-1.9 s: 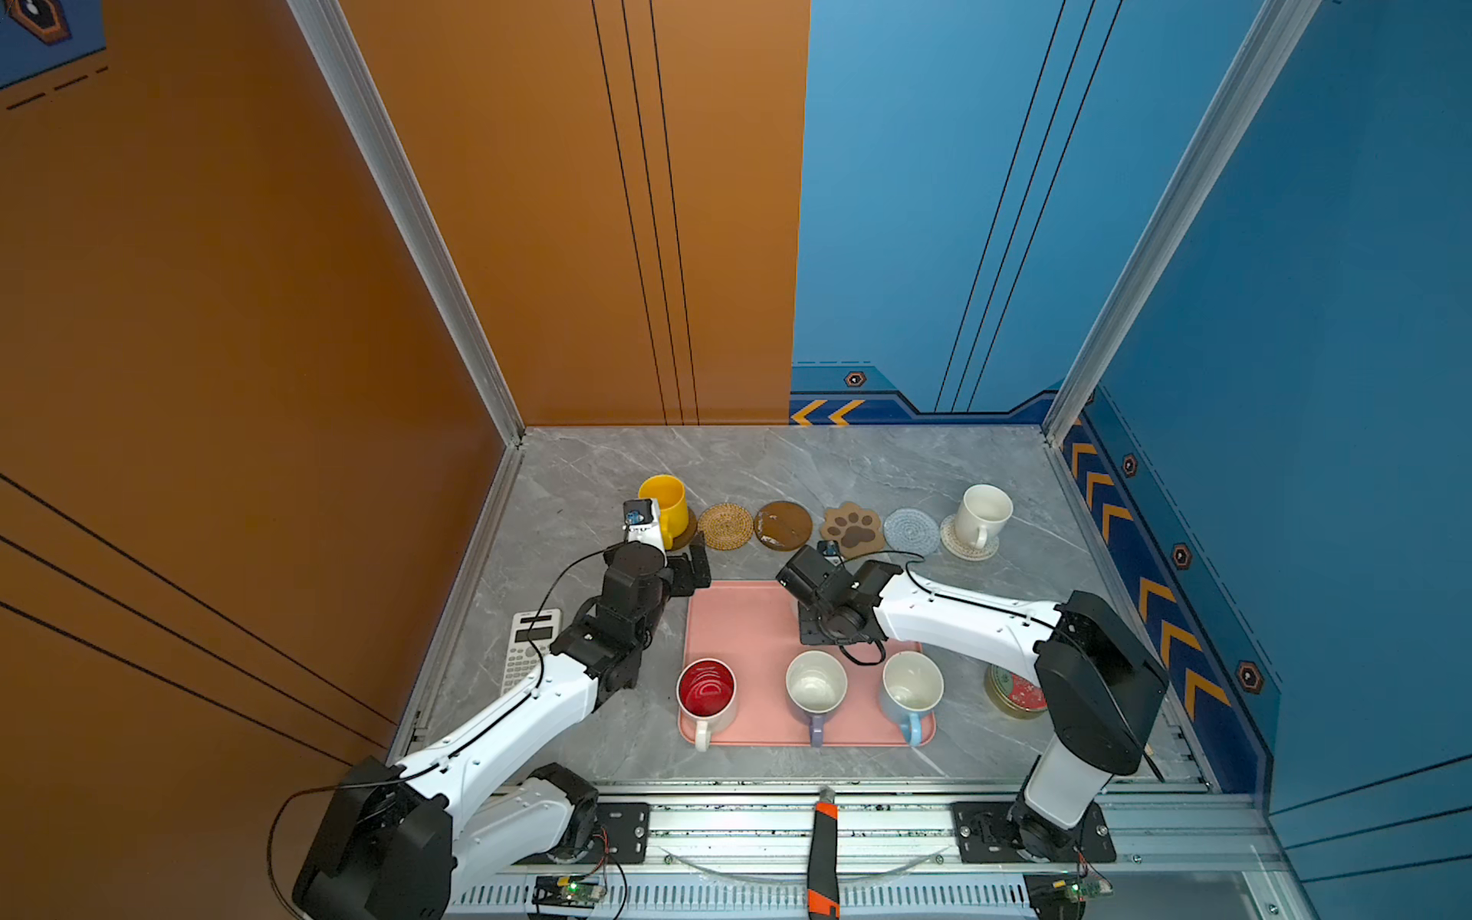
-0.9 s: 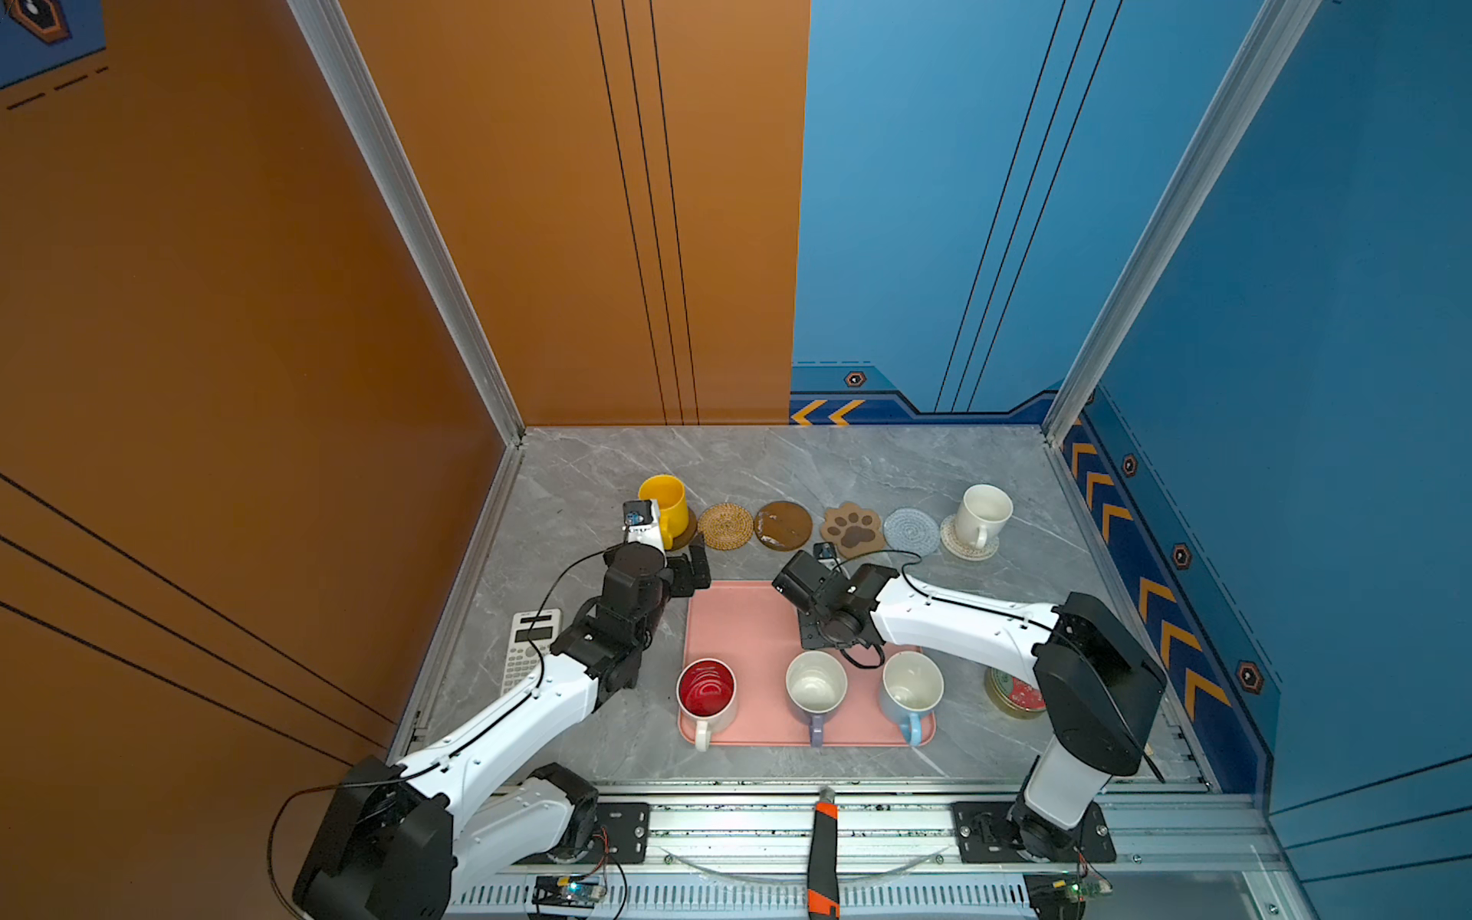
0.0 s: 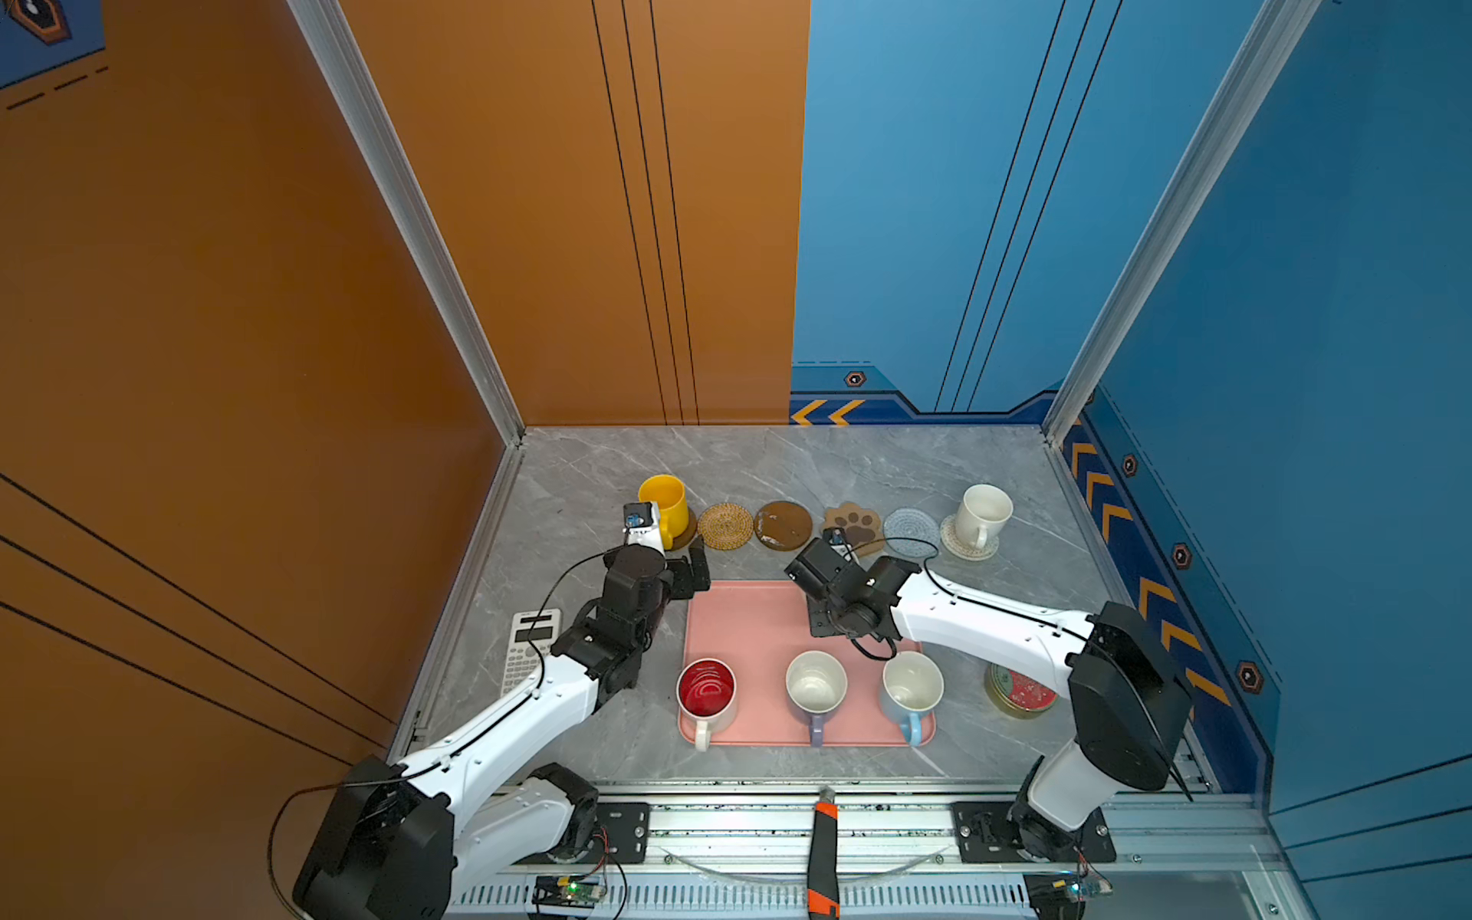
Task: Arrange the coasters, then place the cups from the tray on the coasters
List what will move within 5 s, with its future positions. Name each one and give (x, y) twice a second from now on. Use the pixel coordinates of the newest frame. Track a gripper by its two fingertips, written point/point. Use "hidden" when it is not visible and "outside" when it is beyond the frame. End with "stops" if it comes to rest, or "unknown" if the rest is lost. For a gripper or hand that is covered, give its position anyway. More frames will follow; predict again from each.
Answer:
white mug: hidden hidden (897, 534) (906, 522) (914, 512) stops
robot's right gripper: (830, 611)/(838, 610) (843, 596)/(851, 595) (886, 568)/(894, 568) (915, 551)/(923, 552) (917, 542)/(925, 543) (917, 542)/(925, 542) (916, 539)/(923, 540) (918, 541)/(926, 541) (918, 542)/(926, 543) (916, 542)/(928, 543) (912, 533)/(940, 535)

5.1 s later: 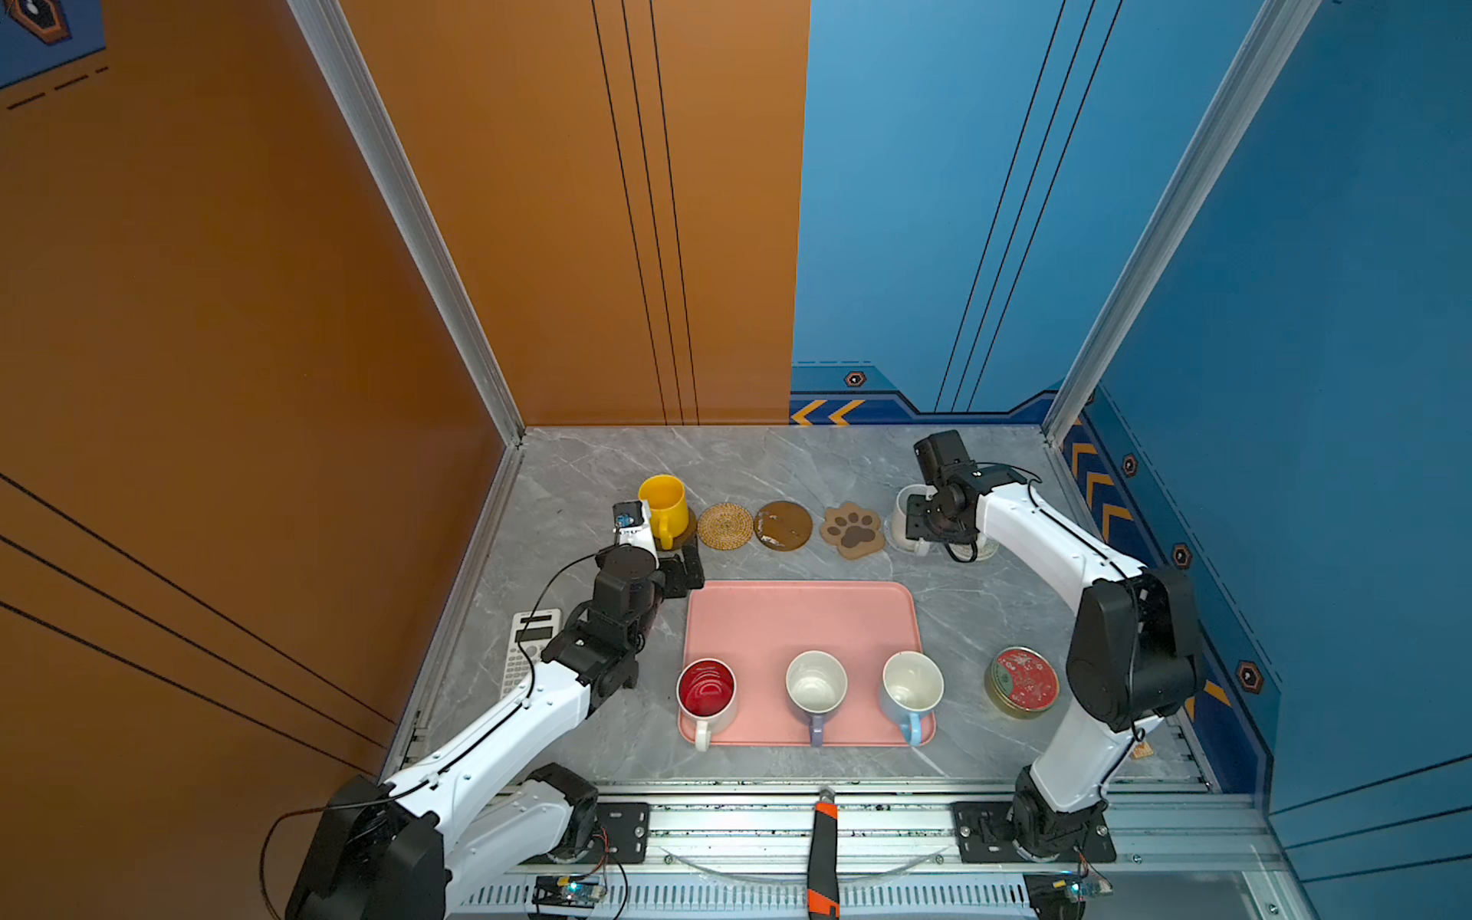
robot's left gripper: (636, 540)/(694, 536) (636, 542)/(695, 538) (656, 557)/(712, 559) (642, 590)/(700, 598) (649, 646)/(696, 659) (656, 694)/(699, 707) (660, 725)/(702, 736) (672, 732)/(710, 739) (682, 729)/(716, 733) stops
robot's right gripper: (914, 527)/(944, 530) (880, 502)/(923, 501) (864, 512)/(908, 514) (889, 518)/(930, 528) (890, 515)/(930, 525) (891, 516)/(930, 527) (888, 516)/(927, 527) (885, 514)/(922, 525) stops

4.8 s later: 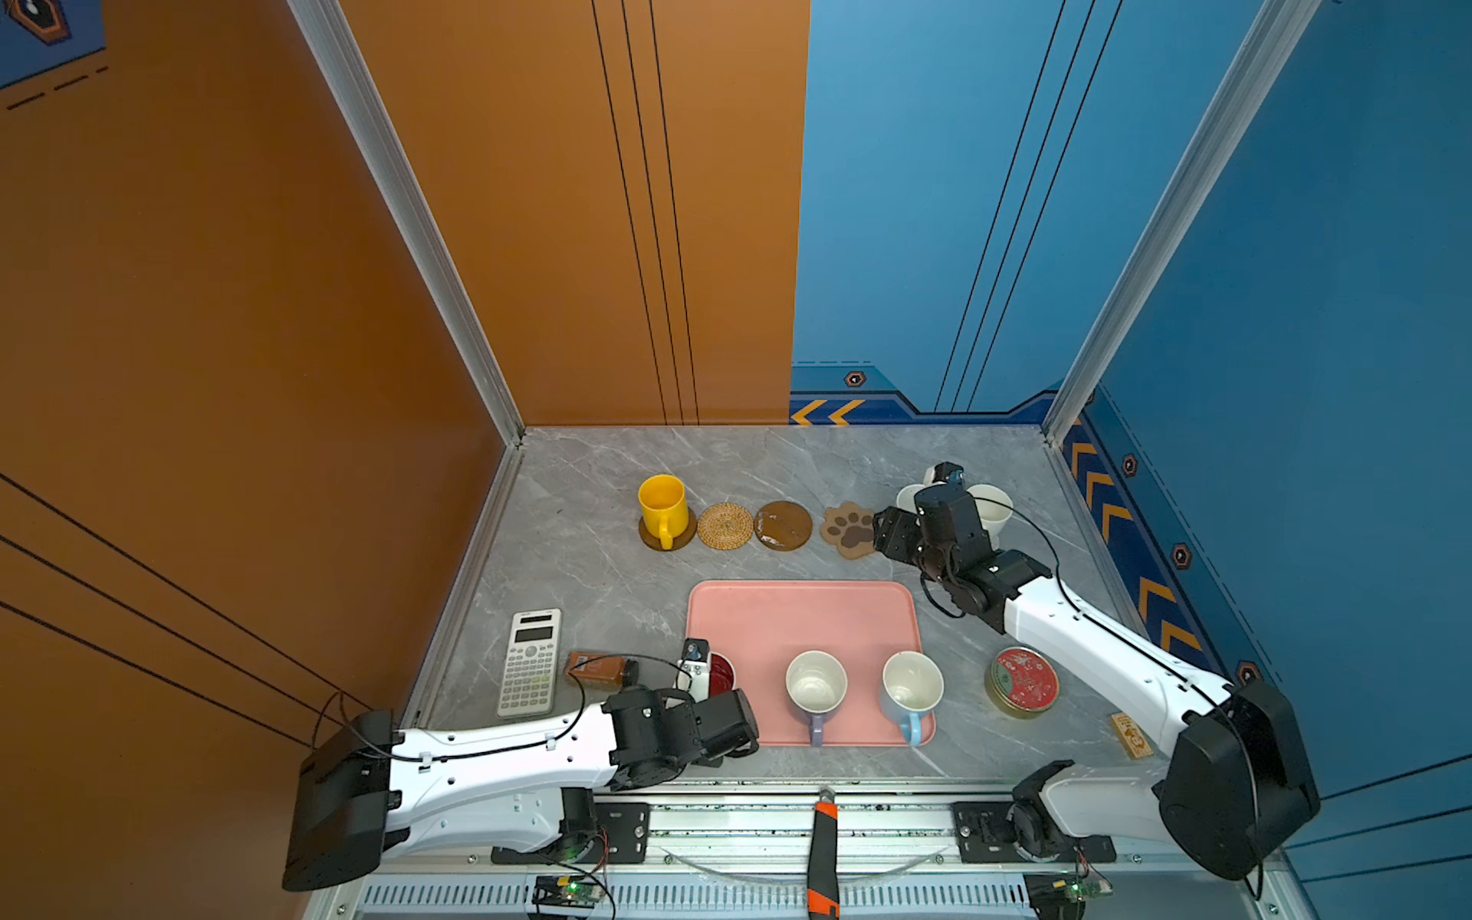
white mug with red interior: (706, 690) (710, 687) (714, 684) (715, 672) (715, 653) (719, 602) (723, 552) (726, 519) (727, 508) hidden hidden
robot's left gripper: (686, 720)/(712, 724) (691, 724)/(714, 729) (703, 722)/(711, 723) (703, 717)/(712, 719) (706, 691)/(714, 692) (721, 644)/(730, 645) (719, 588)/(727, 588) (730, 561)/(738, 561) (728, 548)/(735, 547) stops

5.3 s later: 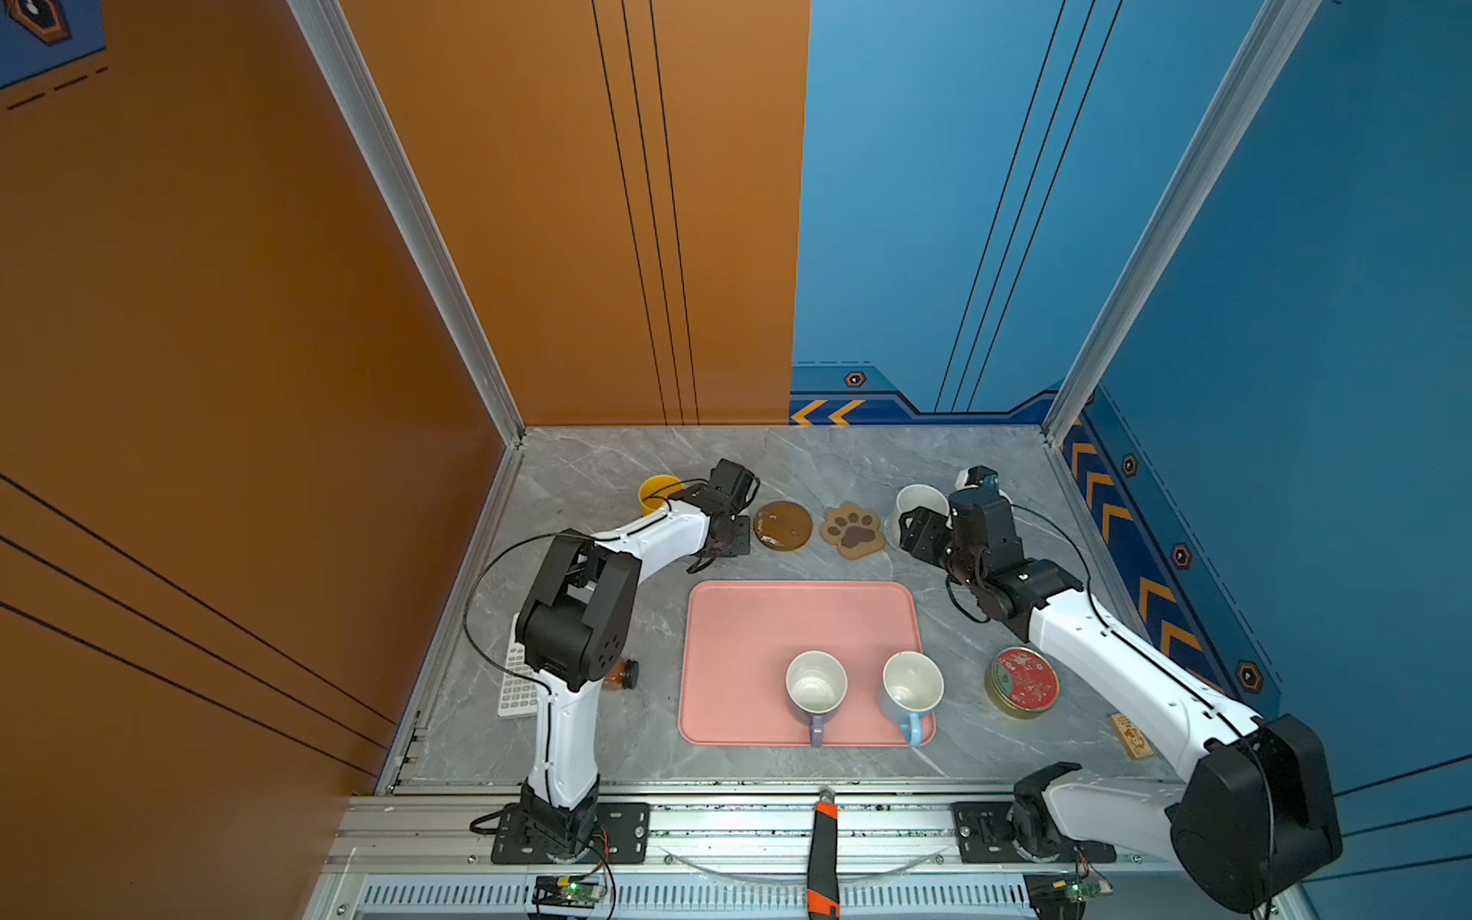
robot's left gripper: (722, 542)/(730, 542) (720, 543)/(727, 543) (719, 543)/(726, 543) (716, 543)/(732, 542) (711, 525)/(741, 524) (716, 500)/(756, 501) (688, 532)/(738, 533) stops
robot's right gripper: (905, 518)/(941, 533) (906, 518)/(942, 532) (906, 518)/(941, 532) (906, 518)/(941, 532) (906, 518)/(941, 532) (898, 521)/(934, 534) (899, 563)/(949, 562) (929, 645)/(982, 635) (939, 701)/(991, 687) (929, 720)/(982, 707) (913, 730)/(963, 723)

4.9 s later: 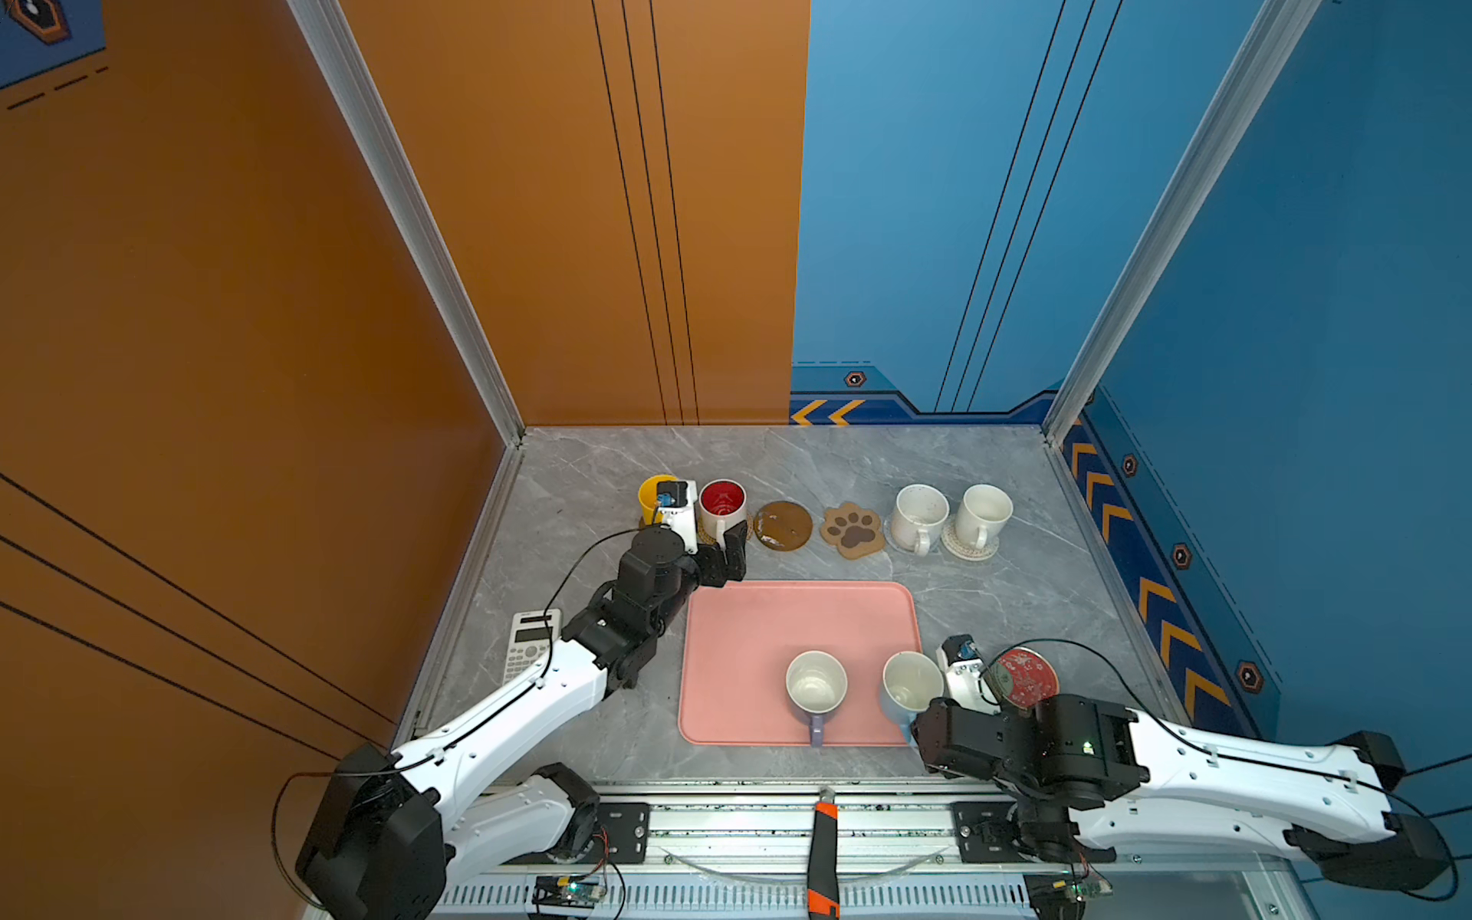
light blue mug: (913, 692) (913, 692) (913, 692) (913, 692) (914, 690) (915, 683) (914, 679) (908, 665) (897, 628) (884, 571) (869, 526)
robot's right gripper: (917, 729)/(967, 721) (902, 728)/(951, 724) (899, 720)/(942, 720) (895, 723)/(930, 722) (896, 723)/(923, 722) (901, 725)/(912, 724) (908, 722)/(914, 722) (908, 709)/(914, 708) (900, 661)/(906, 660) (889, 615)/(895, 614) (876, 564)/(881, 563)

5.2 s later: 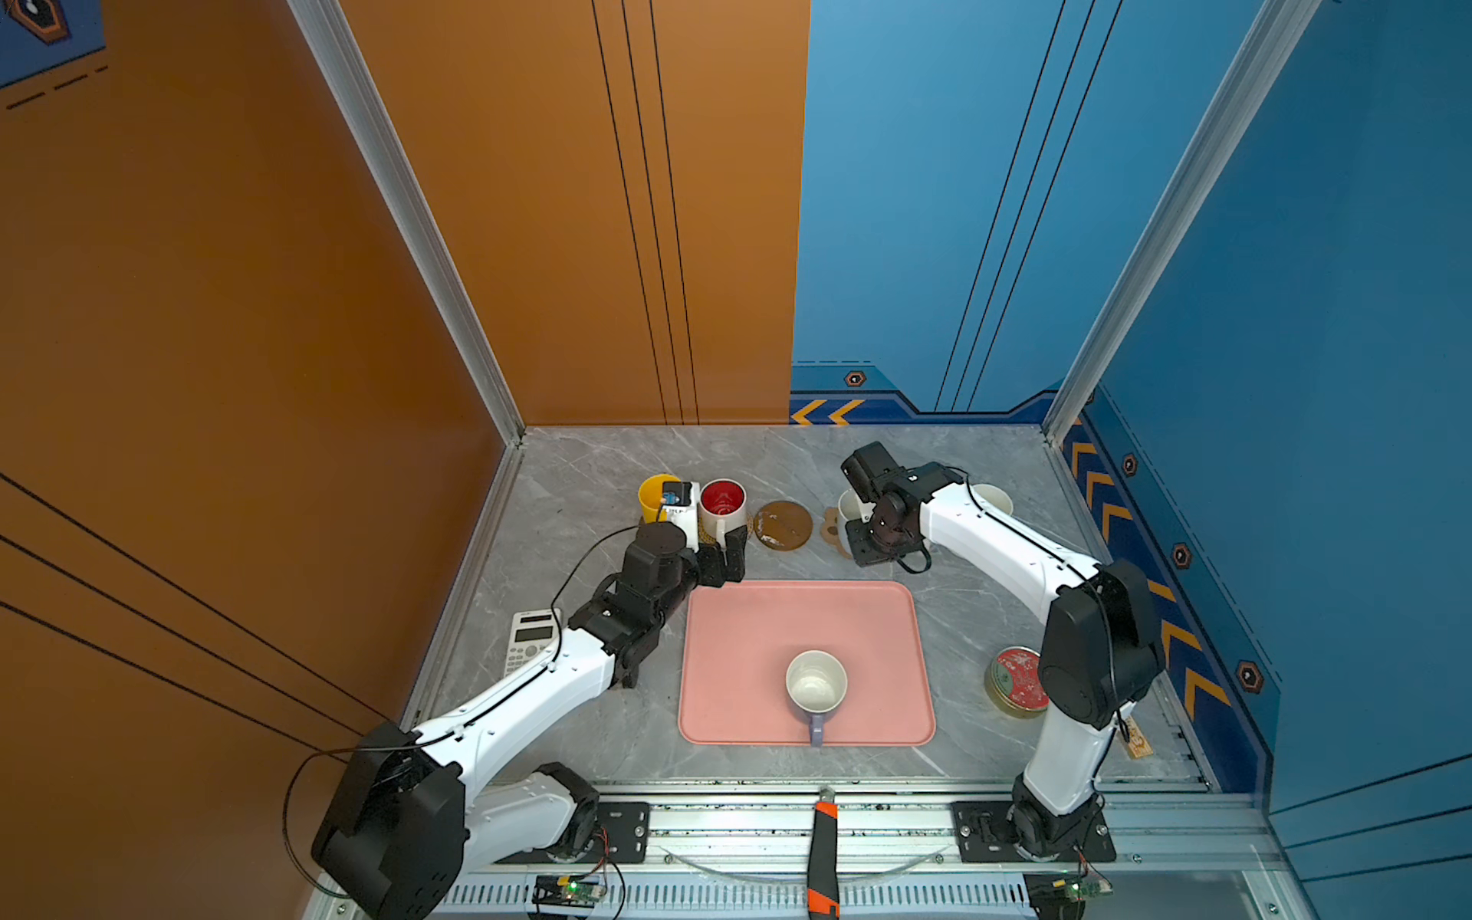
robot's right gripper: (869, 553)/(874, 552) (862, 533)/(868, 532) (866, 531)/(871, 530) (864, 534)/(869, 533) (862, 537)/(867, 536) (861, 537)/(867, 536) (862, 538)/(867, 537) (856, 541)/(873, 538) (856, 524)/(885, 520) (865, 483)/(905, 480) (858, 502)/(901, 503)

